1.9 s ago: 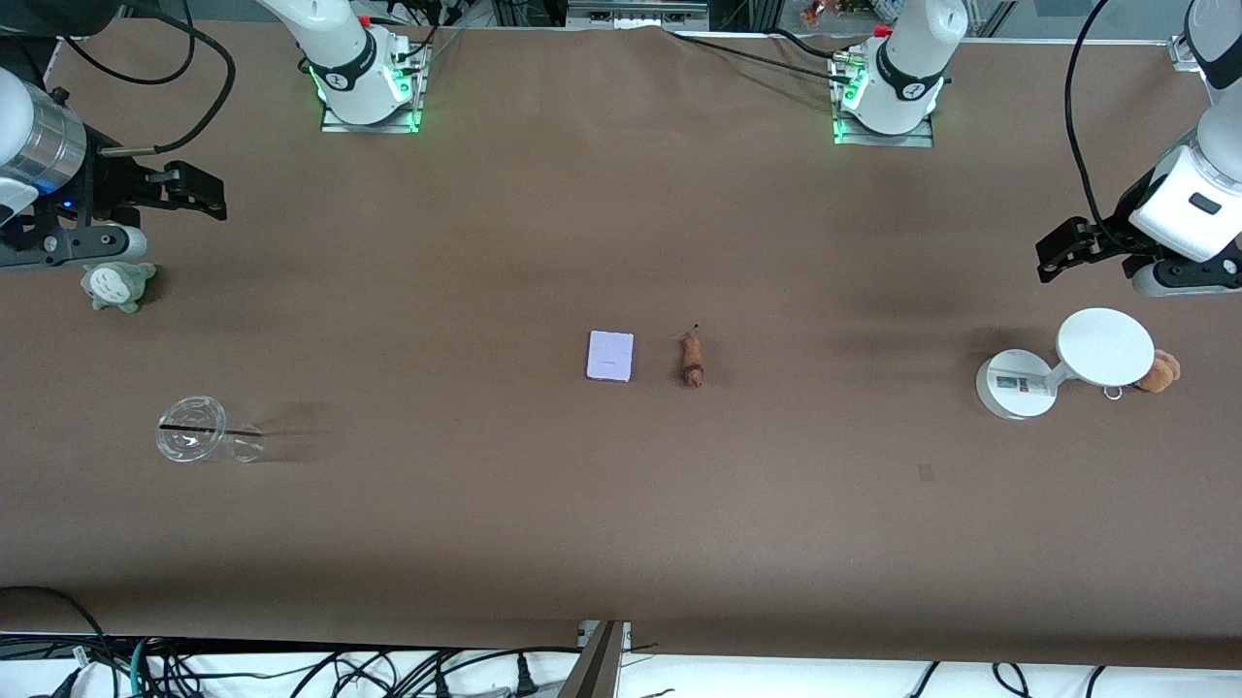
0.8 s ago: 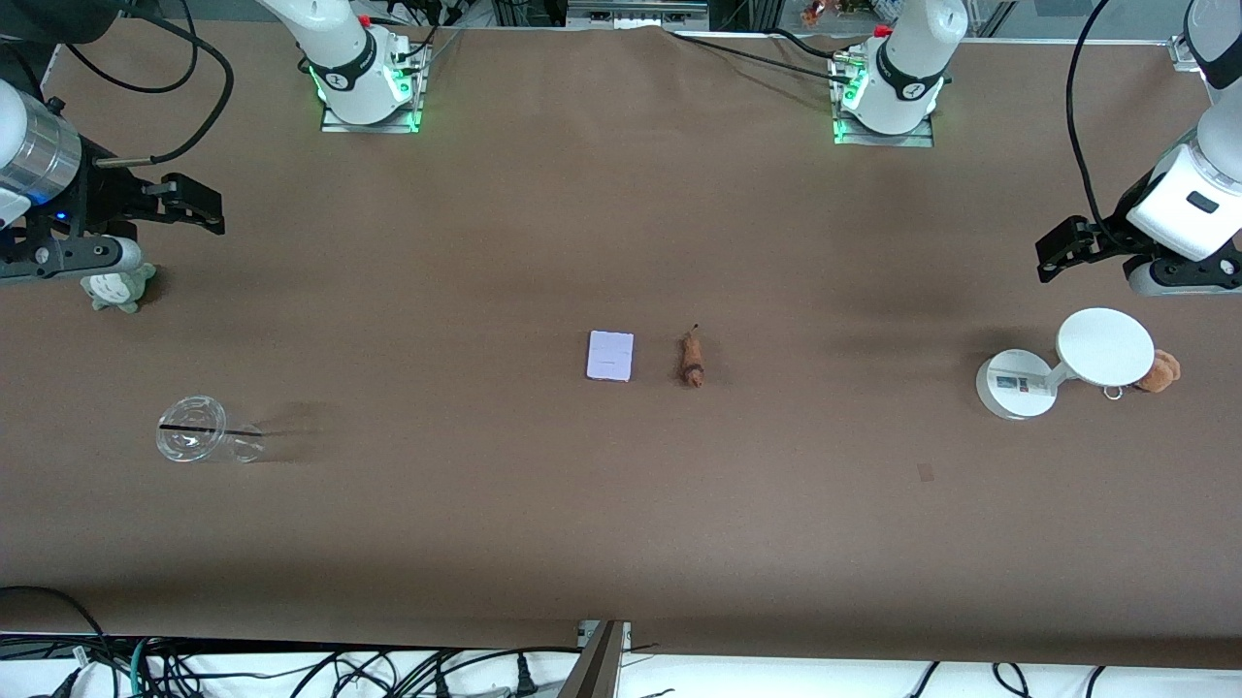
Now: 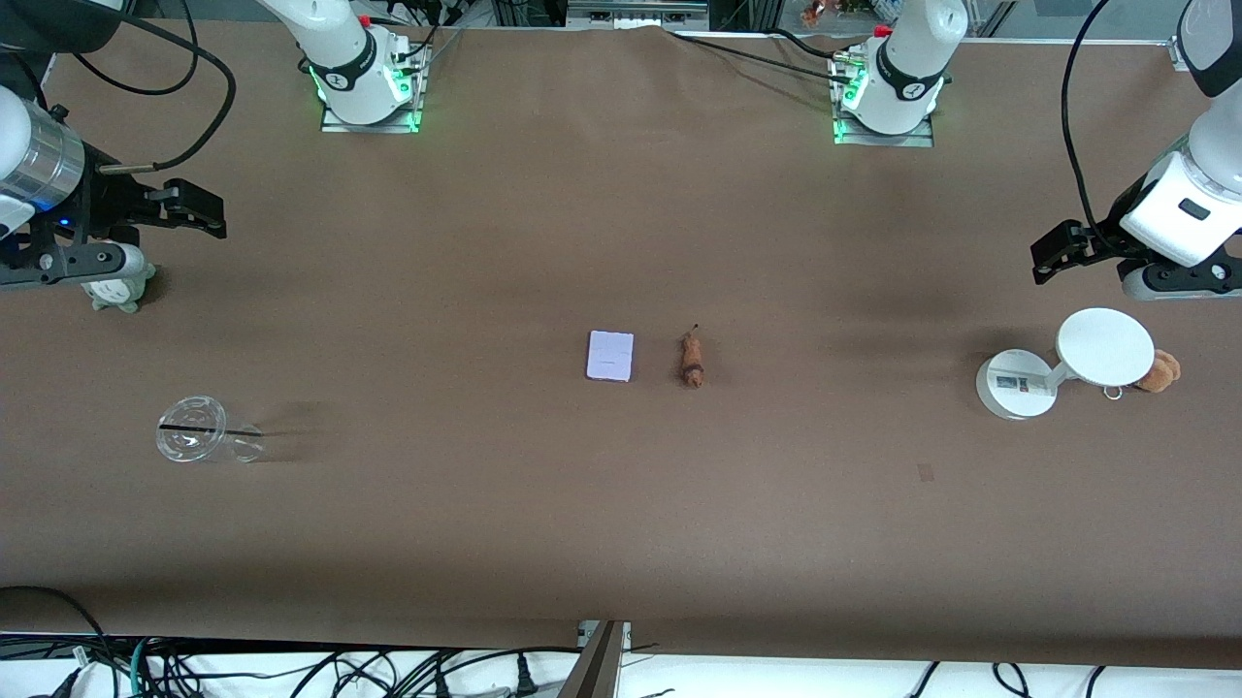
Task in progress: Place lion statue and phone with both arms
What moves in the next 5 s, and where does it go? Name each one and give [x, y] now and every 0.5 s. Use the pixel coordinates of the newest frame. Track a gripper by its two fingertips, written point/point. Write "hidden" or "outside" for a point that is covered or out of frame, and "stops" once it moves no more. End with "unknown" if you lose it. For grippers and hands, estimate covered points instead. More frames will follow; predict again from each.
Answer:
robot's left gripper: [1039, 276]/[1116, 273] [1029, 280]/[1103, 275] [1028, 281]/[1102, 275] [1024, 289]/[1097, 283] [912, 351]/[976, 340] [784, 382]/[842, 371] [668, 397]/[720, 390] [664, 387]/[715, 380] [672, 374]/[716, 368] [691, 378]/[707, 376] [793, 394]/[811, 392]
robot's right gripper: [141, 240]/[220, 231] [141, 241]/[220, 233] [140, 241]/[220, 233] [140, 241]/[220, 233] [139, 241]/[219, 233] [148, 255]/[226, 247] [186, 296]/[258, 287] [261, 343]/[327, 331] [346, 372]/[408, 365] [427, 376]/[485, 374] [501, 367]/[555, 372]

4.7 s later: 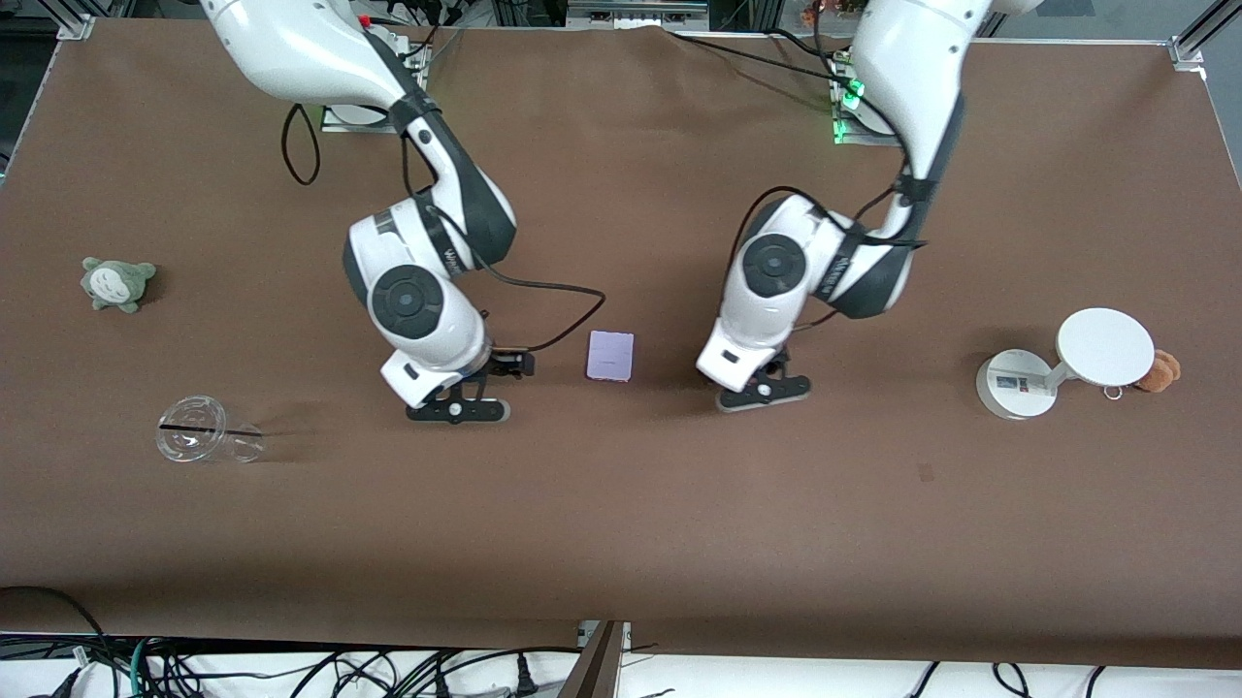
lavender folded phone: [609, 355] [609, 355] [609, 355] hidden hidden hidden hidden [408, 434] [359, 437] [331, 440] [314, 442]
robot's left gripper: [721, 381]/[738, 378] [842, 398]/[860, 397] [942, 400]/[960, 400] [927, 411]/[944, 411] [918, 418]/[935, 417] [900, 418]/[942, 417] [910, 406]/[964, 404] [933, 389]/[988, 385] [964, 367]/[1022, 363] [1028, 335]/[1101, 332] [1065, 289]/[1152, 289]
robot's right gripper: [457, 373]/[514, 373] [530, 362]/[583, 369] [571, 358]/[622, 361] [583, 361]/[632, 364] [586, 361]/[634, 363] [572, 379]/[614, 381] [486, 426]/[532, 424] [400, 445]/[447, 440] [328, 446]/[375, 444] [285, 453]/[332, 452] [287, 452]/[334, 451]

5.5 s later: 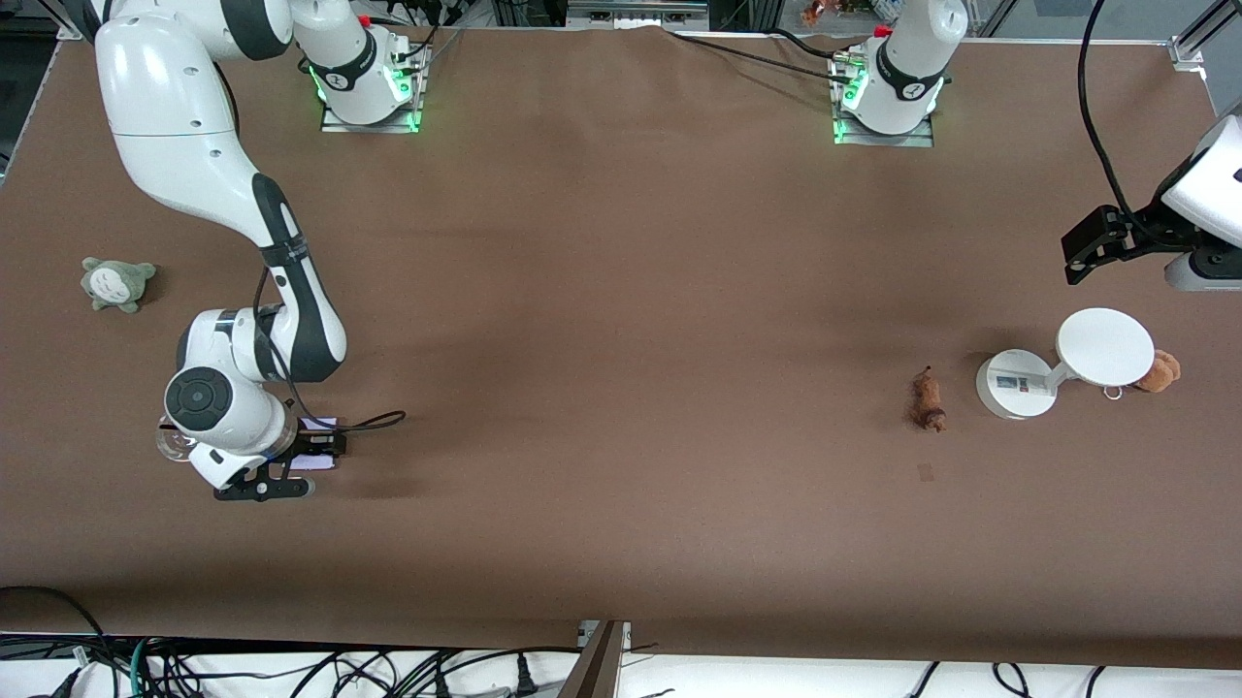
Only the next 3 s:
robot's left gripper: [1072, 276]/[1163, 276] [1053, 274]/[1143, 276] [1046, 274]/[1136, 277] [1050, 274]/[1137, 277] [1060, 277]/[1142, 278] stops
robot's right gripper: [285, 454]/[332, 453] [281, 456]/[336, 454] [279, 457]/[338, 451] [245, 403]/[312, 396] [201, 320]/[275, 313] [154, 258]/[234, 252] [117, 209]/[202, 203]

